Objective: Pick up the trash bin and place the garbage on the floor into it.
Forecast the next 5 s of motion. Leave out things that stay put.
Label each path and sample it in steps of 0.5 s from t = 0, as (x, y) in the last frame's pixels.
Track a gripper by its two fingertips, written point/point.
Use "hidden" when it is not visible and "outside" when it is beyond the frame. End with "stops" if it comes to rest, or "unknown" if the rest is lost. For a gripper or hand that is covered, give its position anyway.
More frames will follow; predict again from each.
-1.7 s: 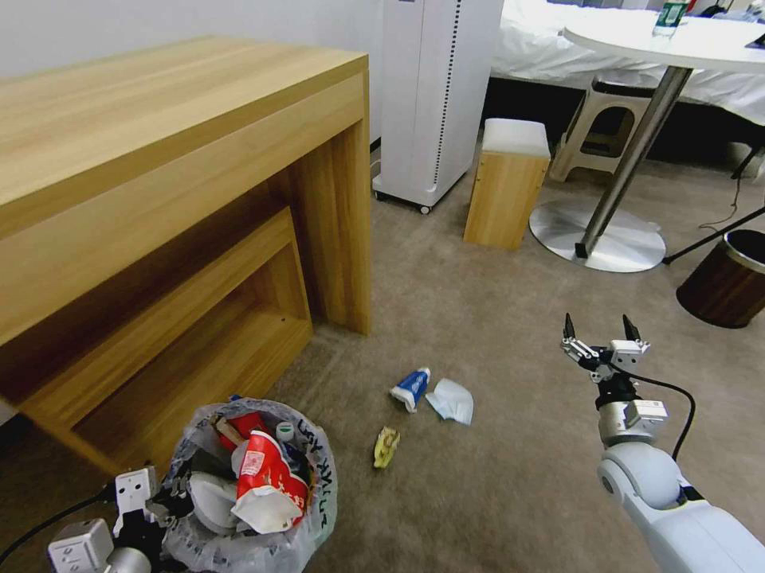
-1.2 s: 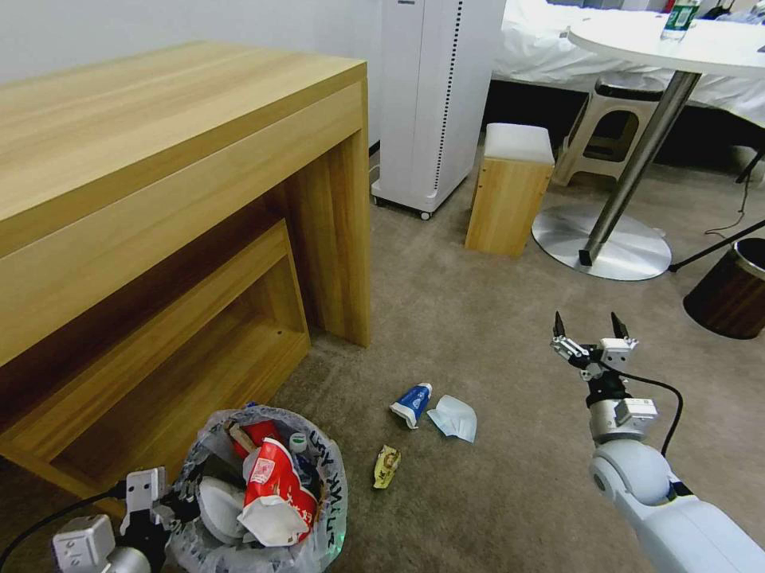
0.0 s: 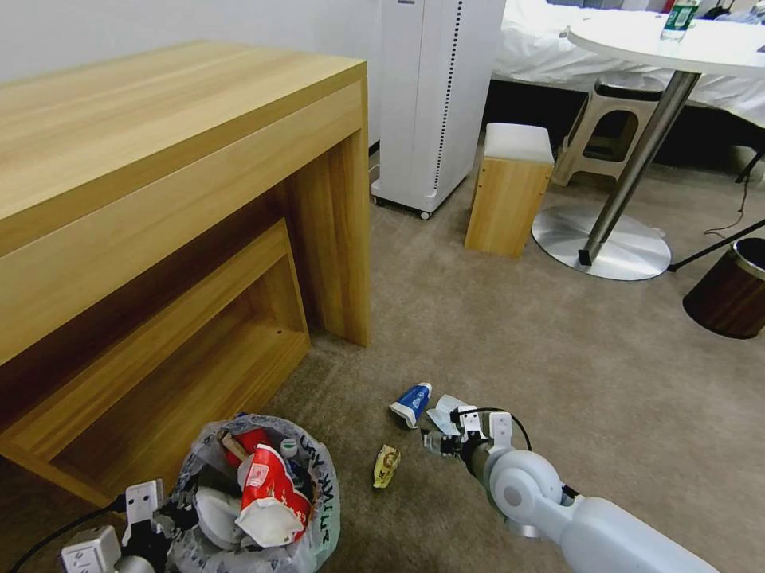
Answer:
crumpled yellow wrapper: (386, 467) (386, 467) (386, 467) (386, 467) (388, 464) (384, 442) (339, 393) (288, 395) (259, 422) (269, 429) (278, 442)
robot's right gripper: (459, 431)/(422, 432) (427, 445)/(387, 446) (415, 459)/(374, 460) (409, 459)/(372, 461) (399, 466)/(383, 467) (404, 438)/(404, 438) (354, 369)/(354, 369) (267, 401)/(267, 401) (259, 431)/(258, 431) (274, 418)/(258, 447) (280, 405)/(253, 454)

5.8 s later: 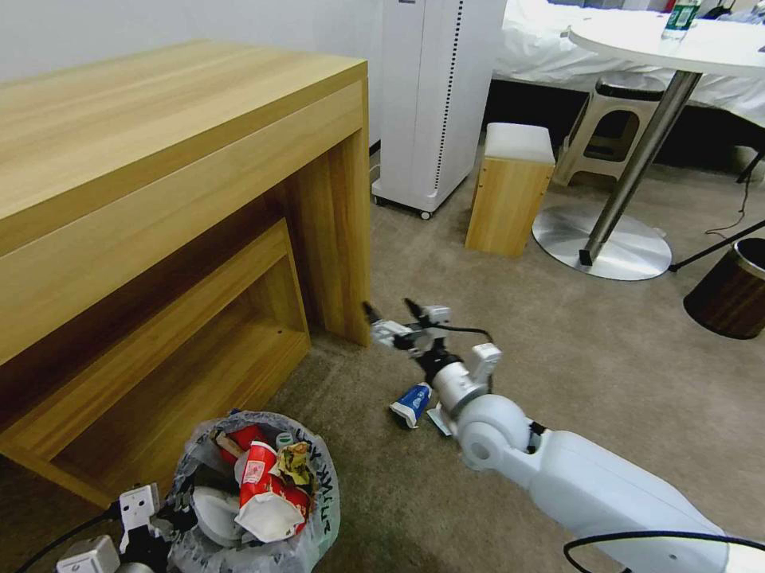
light blue face mask: (453, 418) (453, 418) (449, 417) (442, 415) (439, 417) (439, 427) (439, 436) stops
blue paper cup: (411, 405) (411, 405) (408, 404) (401, 403) (398, 405) (397, 414) (396, 423) stops
robot's right gripper: (408, 301)/(367, 304) (505, 311)/(459, 309) (555, 324)/(504, 323) (554, 323)/(503, 322) (550, 324)/(501, 324) (544, 323)/(498, 323) (541, 326)/(494, 327) (516, 403)/(470, 405) (509, 402)/(471, 418) (478, 403)/(445, 423) (471, 407)/(444, 428)

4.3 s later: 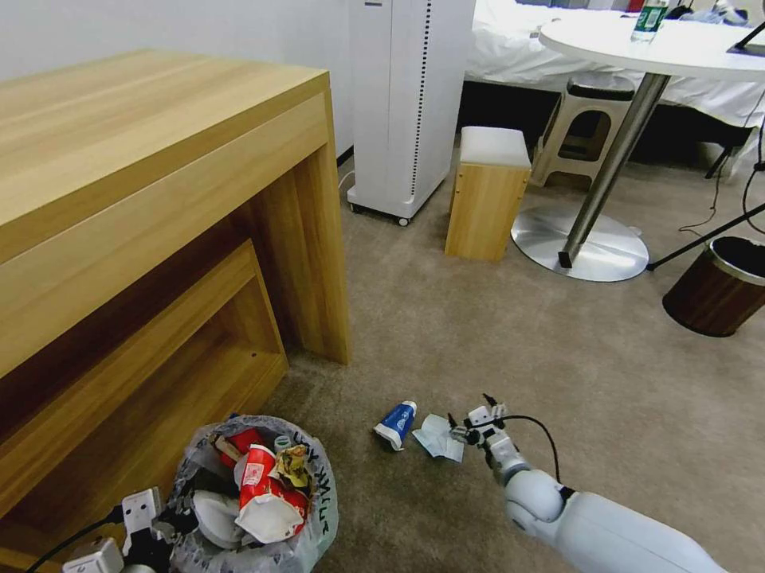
light blue face mask: (439, 438) (437, 436) (436, 435) (434, 435) (420, 415) (336, 398) (273, 420) (254, 443) (248, 442) (242, 440) (236, 440)
robot's right gripper: (484, 396)/(449, 415) (476, 403)/(446, 424) (461, 411)/(435, 432) (451, 425)/(440, 434) (425, 405)/(424, 406) (340, 368)/(340, 369) (268, 403)/(268, 404) (265, 423)/(265, 423) (264, 435)/(264, 435) (257, 430)/(254, 438) (267, 415)/(251, 455)

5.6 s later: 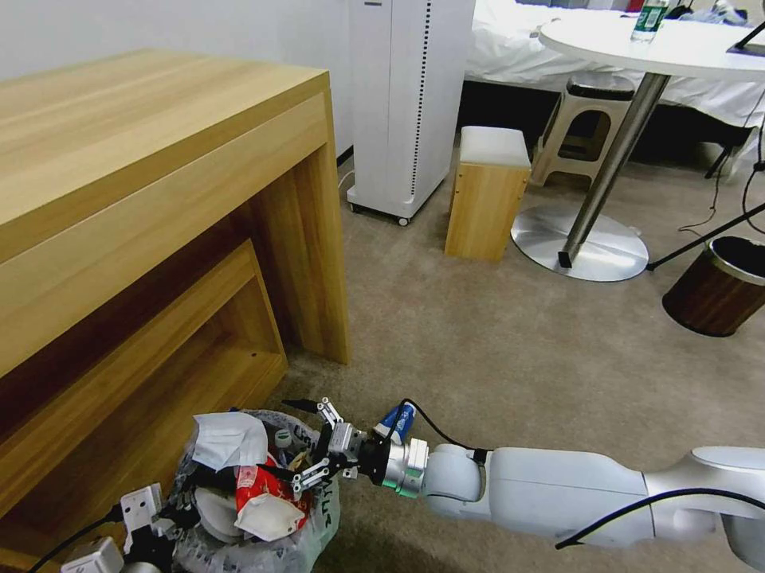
blue paper cup: (396, 425) (396, 425) (396, 425) (396, 425) (396, 425) (394, 425) (393, 424) (368, 417) (309, 401) (280, 406) (270, 425)
robot's right gripper: (286, 405)/(262, 468) (335, 366)/(296, 404) (425, 381)/(385, 378) (438, 403)/(406, 383) (412, 411)/(382, 390) (416, 431)/(386, 413) (405, 428)/(389, 421) (394, 411)/(394, 411) (325, 381)/(325, 381) (275, 393)/(275, 394) (256, 428)/(256, 428)

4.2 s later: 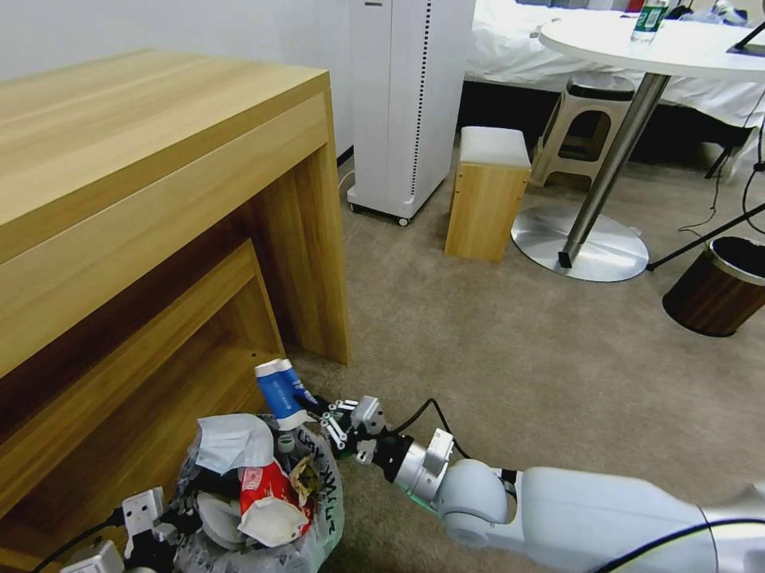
crumpled yellow wrapper: (304, 479) (302, 481) (301, 483) (300, 485) hidden hidden hidden (308, 491) (306, 498) (305, 508) (294, 504)
light blue face mask: (234, 443) (228, 448) (222, 452) (215, 457) (213, 461) (212, 462) (214, 461) (217, 463) (223, 471) (228, 472) (220, 472)
blue paper cup: (286, 394) (276, 413) (266, 433) (256, 452) (254, 453) (257, 454) (265, 452) (271, 453) (278, 465) (280, 470) (270, 469)
robot's right gripper: (298, 398)/(298, 398) (262, 400)/(261, 401) (262, 433)/(262, 434) (270, 454)/(270, 454) (270, 457)/(270, 458) (276, 450)/(269, 461) (285, 429)/(257, 473) (279, 394)/(235, 452) (333, 295)/(283, 332) (432, 257)/(382, 279) (481, 261)/(431, 283)

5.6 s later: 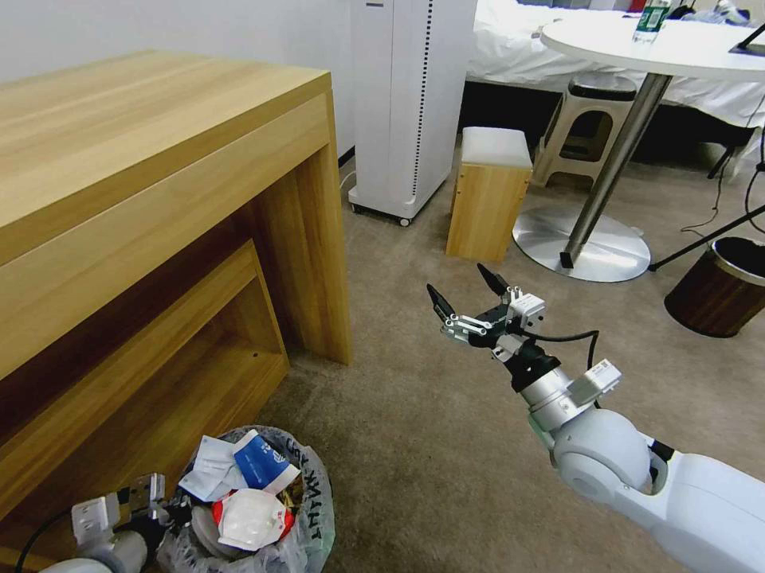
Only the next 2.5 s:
robot's left gripper: (196, 498)/(196, 498) (181, 492)/(208, 484) (148, 472)/(208, 456) (129, 457)/(193, 441) (133, 431)/(203, 421) (125, 417)/(201, 409)
robot's right gripper: (480, 268)/(430, 289) (479, 270)/(429, 291) (479, 262)/(429, 281) (485, 258)/(434, 271) (562, 251)/(506, 250) (717, 263)/(637, 249)

